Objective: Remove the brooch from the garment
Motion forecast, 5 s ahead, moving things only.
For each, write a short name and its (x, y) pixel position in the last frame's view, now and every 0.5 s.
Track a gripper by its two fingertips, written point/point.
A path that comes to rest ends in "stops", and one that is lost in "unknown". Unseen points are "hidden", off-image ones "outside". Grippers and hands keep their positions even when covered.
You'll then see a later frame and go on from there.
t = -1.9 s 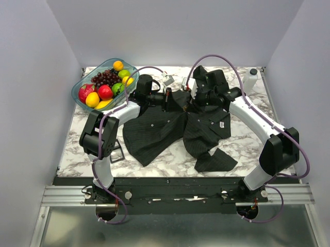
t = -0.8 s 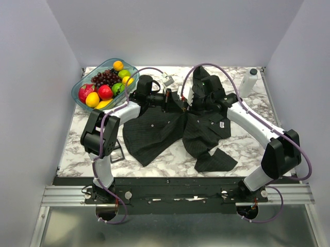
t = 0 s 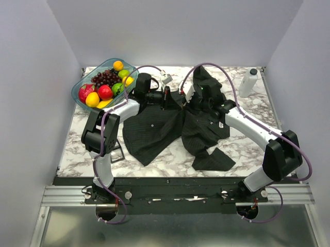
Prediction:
robot's right gripper: (183, 107)/(183, 106) (183, 92)/(186, 88) (190, 103)/(191, 101) (193, 107)/(193, 106) (185, 114)/(186, 114) (186, 114)/(187, 113) (185, 108)/(185, 108) (186, 108)/(187, 108) (188, 105)/(189, 104) (185, 106)/(186, 105) (186, 106)/(186, 106)

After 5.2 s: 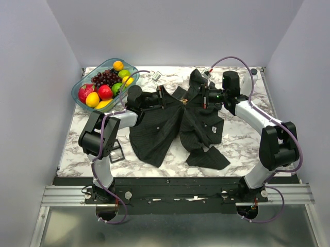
robot's left gripper: (183, 102)/(183, 102) (183, 102)/(184, 102) (185, 102)/(186, 102) (186, 102)/(186, 102) (183, 102)/(185, 102) (176, 100)/(177, 102) (179, 103)/(180, 105) (181, 103)/(181, 103) stops

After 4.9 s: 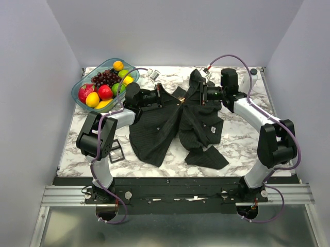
gold brooch: (181, 99) (181, 99) (181, 99) (181, 100) (182, 100) (182, 100) (181, 102) (173, 102) hidden hidden hidden
robot's left gripper: (181, 101)/(181, 101) (181, 101)/(181, 101) (181, 101)/(181, 101) (181, 101)/(181, 101) (182, 102)/(182, 102) (181, 102)/(181, 102) (179, 105)/(179, 105) (168, 105)/(168, 105) (160, 107)/(160, 107) (164, 98)/(164, 98) (161, 90)/(161, 90)
robot's right gripper: (183, 103)/(185, 103) (183, 103)/(184, 103) (183, 103)/(184, 103) (183, 103)/(183, 103) (182, 103)/(183, 103) (181, 103)/(182, 103) (190, 103)/(193, 99) (195, 112)/(200, 107) (197, 106)/(202, 100) (188, 112)/(192, 106) (177, 119)/(181, 112)

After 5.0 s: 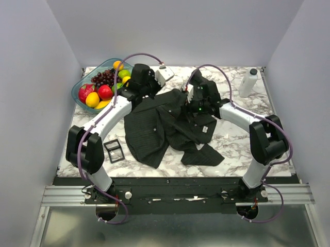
robot's left gripper: (160, 88)/(160, 88) (173, 69)/(173, 69) (178, 69)/(178, 69) (178, 69)/(178, 69) (179, 66)/(179, 66) (180, 66)/(180, 66) (180, 66)/(180, 66) (180, 66)/(180, 66) (180, 66)/(180, 66) (182, 67)/(182, 67) (182, 69)/(182, 69)
robot's right gripper: (177, 119)/(181, 112) (181, 112)/(187, 102) (181, 82)/(188, 72) (178, 75)/(183, 65) (178, 74)/(184, 65) (175, 78)/(180, 69) (177, 76)/(181, 67) (180, 72)/(185, 65) (181, 71)/(186, 64) (183, 70)/(187, 64) (184, 71)/(185, 68)

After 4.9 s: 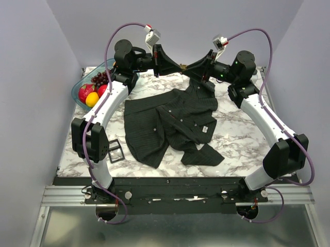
gold brooch: (183, 67) (183, 67) (183, 68) (184, 75) (184, 76) (184, 77) (183, 76) (182, 76) (182, 76) (181, 77) (189, 88)
robot's left gripper: (182, 69)/(182, 69) (183, 69)/(183, 69) (183, 70)/(183, 70) (183, 74)/(183, 74) (183, 76)/(183, 76) (183, 77)/(183, 77) (182, 76)/(182, 76) (181, 75)/(181, 75) (181, 76)/(181, 76) (180, 75)/(181, 78) (177, 75)/(180, 81)
robot's right gripper: (183, 71)/(186, 67) (183, 70)/(184, 69) (184, 70)/(185, 70) (194, 70)/(196, 63) (193, 76)/(195, 70) (187, 80)/(189, 75) (187, 81)/(188, 77) (185, 82)/(185, 78) (183, 79)/(183, 79) (183, 78)/(183, 78) (192, 85)/(192, 85)

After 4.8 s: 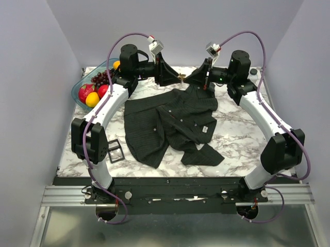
gold brooch: (181, 78) (201, 104) (214, 120) (218, 115) (217, 98) (209, 93) (207, 95) (205, 97) stops
small black-framed display box: (114, 151) (114, 151) (114, 151) (114, 151) (114, 151) (115, 151) (115, 151) (116, 150) (118, 149) (120, 148) (123, 140)
robot's left gripper: (179, 74)/(181, 80) (172, 83)/(177, 90) (159, 110)/(167, 117) (150, 121)/(158, 128) (155, 109)/(163, 117) (113, 117)/(119, 132) (105, 130)/(110, 143) (109, 132)/(113, 142) (116, 129)/(121, 140) (121, 130)/(126, 140) (121, 135)/(122, 136)
robot's right gripper: (184, 80)/(184, 80) (207, 101)/(207, 101) (221, 125)/(221, 125) (221, 118)/(221, 118) (221, 97)/(221, 97) (211, 93)/(211, 93) (208, 99)/(208, 99) (209, 98)/(209, 98) (209, 99)/(209, 99) stops

